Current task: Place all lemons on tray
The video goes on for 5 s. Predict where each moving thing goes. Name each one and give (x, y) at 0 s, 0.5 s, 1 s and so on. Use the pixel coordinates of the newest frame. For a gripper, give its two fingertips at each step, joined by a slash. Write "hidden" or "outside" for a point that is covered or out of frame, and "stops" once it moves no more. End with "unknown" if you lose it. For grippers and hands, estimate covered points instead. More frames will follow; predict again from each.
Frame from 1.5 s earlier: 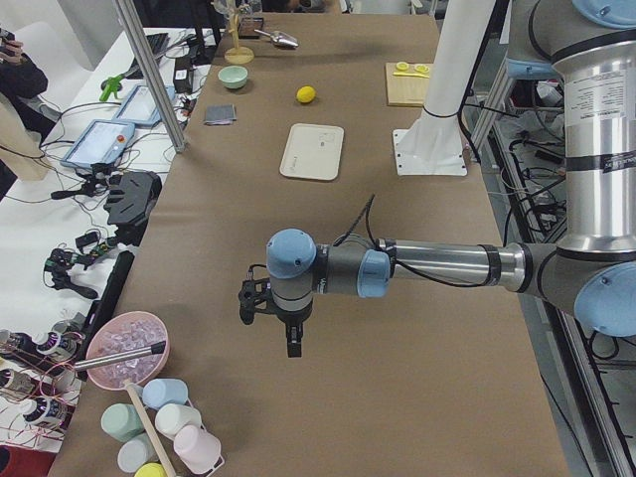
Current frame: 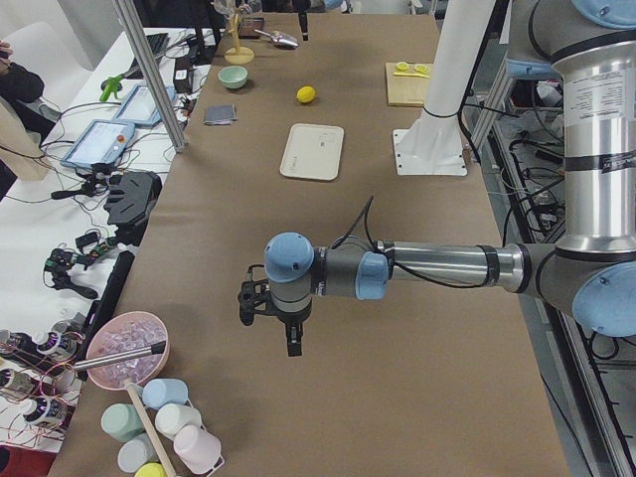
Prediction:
yellow lemon: (306, 94) (306, 94) (306, 94) (306, 94) (306, 94) (305, 94) (302, 94) (302, 101) (305, 115) (308, 128) (308, 128)
left gripper: (294, 356)/(294, 350) (284, 321)/(285, 315) (275, 286)/(275, 280) (282, 264)/(283, 259) (299, 266)/(301, 261) (307, 275)/(309, 269) (306, 273)/(308, 264) (307, 272)/(310, 262) (311, 273)/(314, 262) (314, 272)/(317, 261) (312, 256)/(315, 246)
right gripper: (306, 41)/(304, 39) (305, 59)/(300, 55) (304, 77)/(296, 71) (305, 89)/(295, 83) (308, 95)/(298, 89) (309, 98)/(299, 92) (306, 99)/(297, 92) (307, 105)/(297, 99) (311, 116)/(300, 111) (315, 125)/(302, 121) (310, 104)/(299, 100)

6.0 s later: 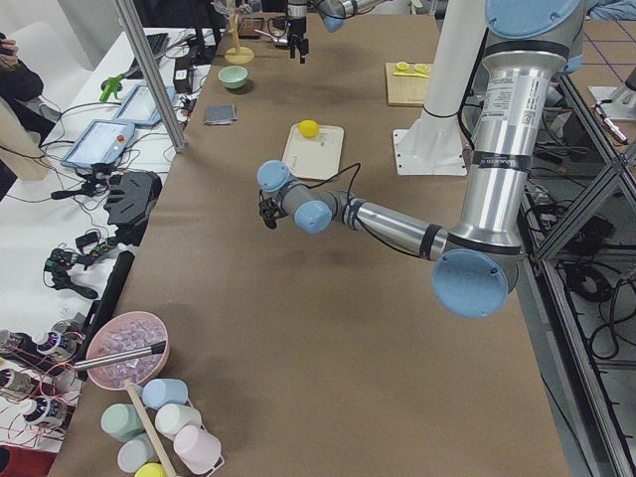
green lemon: hidden hidden (311, 170) (319, 154) (318, 153) (315, 156) (314, 154) (314, 151) (314, 149) (314, 157) (315, 165)
left gripper: (307, 226)/(311, 217) (305, 201)/(312, 193) (305, 177)/(313, 170) (313, 159)/(322, 152) (312, 158)/(321, 151) (309, 160)/(318, 154) (301, 164)/(311, 157) (293, 169)/(305, 159) (289, 184)/(301, 174) (304, 264)/(313, 253) (320, 343)/(325, 332)
right gripper: (302, 64)/(292, 59) (303, 43)/(298, 39) (304, 24)/(303, 21) outside outside outside outside outside outside outside outside

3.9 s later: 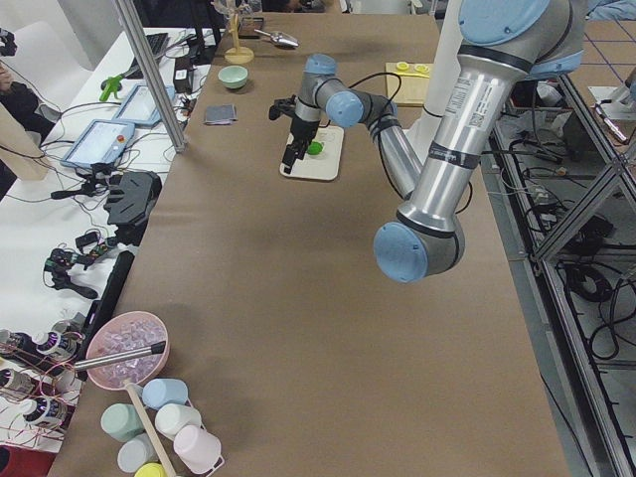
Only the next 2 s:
green lemon: (314, 148) (314, 156) (315, 164) (315, 170) (315, 170)
left gripper: (286, 173)/(299, 162) (302, 252)/(311, 241) (318, 331)/(323, 321) (326, 381)/(329, 370) (318, 363)/(321, 353)

